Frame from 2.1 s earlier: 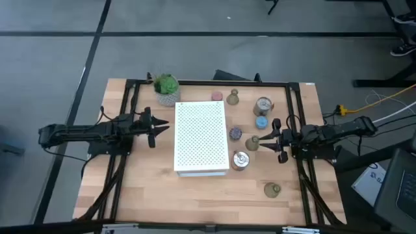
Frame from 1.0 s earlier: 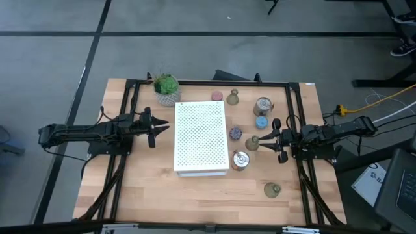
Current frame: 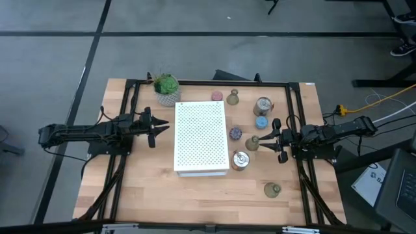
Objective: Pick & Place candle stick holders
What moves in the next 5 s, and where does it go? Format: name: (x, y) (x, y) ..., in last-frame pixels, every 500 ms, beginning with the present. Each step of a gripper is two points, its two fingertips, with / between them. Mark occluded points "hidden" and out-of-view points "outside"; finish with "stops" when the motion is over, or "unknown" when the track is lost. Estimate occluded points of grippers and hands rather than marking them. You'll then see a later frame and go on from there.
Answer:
right gripper: (259, 138)/(259, 144) (260, 146)/(262, 151) (263, 152)/(266, 156) (262, 142)/(263, 147) (256, 126)/(256, 131) (250, 111)/(250, 117) (244, 97)/(244, 103) (236, 91)/(236, 98) stops

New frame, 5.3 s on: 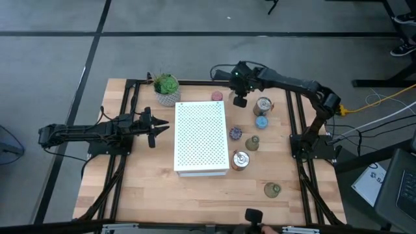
green glass candlestick holder: (234, 95) (231, 80) (218, 84) (211, 98) (212, 109) (216, 110) hidden (216, 110) stops
right gripper: (234, 90)/(235, 95) (232, 75)/(232, 80) (221, 80)/(222, 84) (215, 95)/(215, 100) (215, 106)/(215, 110) (217, 107)/(218, 111) (218, 107)/(218, 111) (217, 107)/(217, 111) (215, 106)/(216, 113) (228, 111)/(229, 119) (250, 121)/(250, 129)

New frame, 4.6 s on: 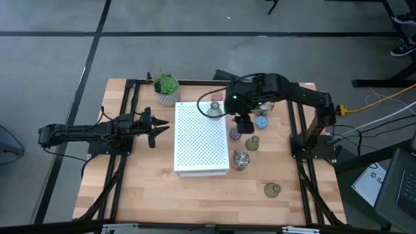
right gripper: (231, 112)/(233, 120) (252, 123)/(253, 131) (263, 135)/(265, 143) (265, 147)/(266, 155) (264, 151)/(266, 159) (262, 150)/(264, 157) (261, 151)/(263, 159) (263, 148)/(265, 155) (257, 143)/(259, 150) (255, 142)/(257, 148) (253, 141)/(255, 146)

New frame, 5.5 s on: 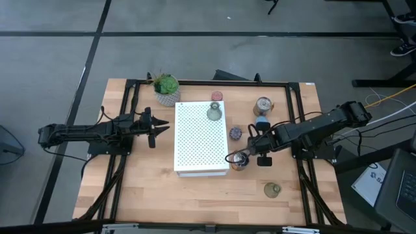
green glass candlestick holder: (252, 143) (250, 142) (248, 142) (244, 144) (234, 155) (230, 159) (226, 155) (219, 146) stops
right gripper: (252, 140)/(254, 145) (251, 139)/(252, 144) (250, 138)/(251, 142) (247, 140)/(248, 145) (237, 151)/(239, 155) (234, 154)/(236, 158) (230, 150)/(232, 154) (223, 142)/(225, 146) (220, 142)/(221, 147) stops

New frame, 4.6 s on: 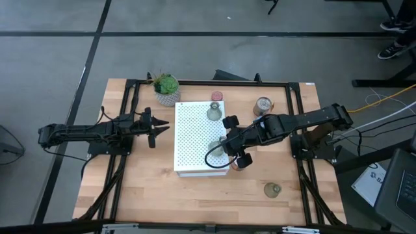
green glass candlestick holder: (217, 147) (217, 147) (217, 137) (217, 128) stops
right gripper: (219, 142)/(221, 147) (219, 142)/(221, 147) (220, 133)/(222, 138) (220, 123)/(222, 128) (219, 126)/(221, 131) (219, 126)/(221, 131) (220, 126)/(222, 132) (225, 128)/(228, 136) (233, 132)/(235, 139) (229, 133)/(230, 138) (224, 130)/(224, 135)

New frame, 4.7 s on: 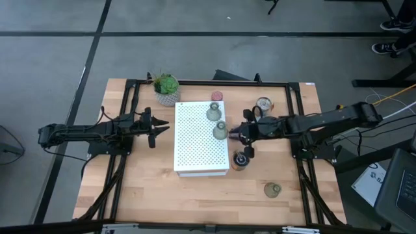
right gripper: (228, 132)/(229, 137) (221, 129)/(221, 134) (221, 128)/(221, 133) (221, 127)/(221, 131) (220, 132)/(220, 138) (229, 142)/(231, 147) (240, 162)/(244, 166) (243, 162)/(246, 166) (246, 161)/(248, 166) (249, 164)/(252, 168) (255, 176)/(259, 177)

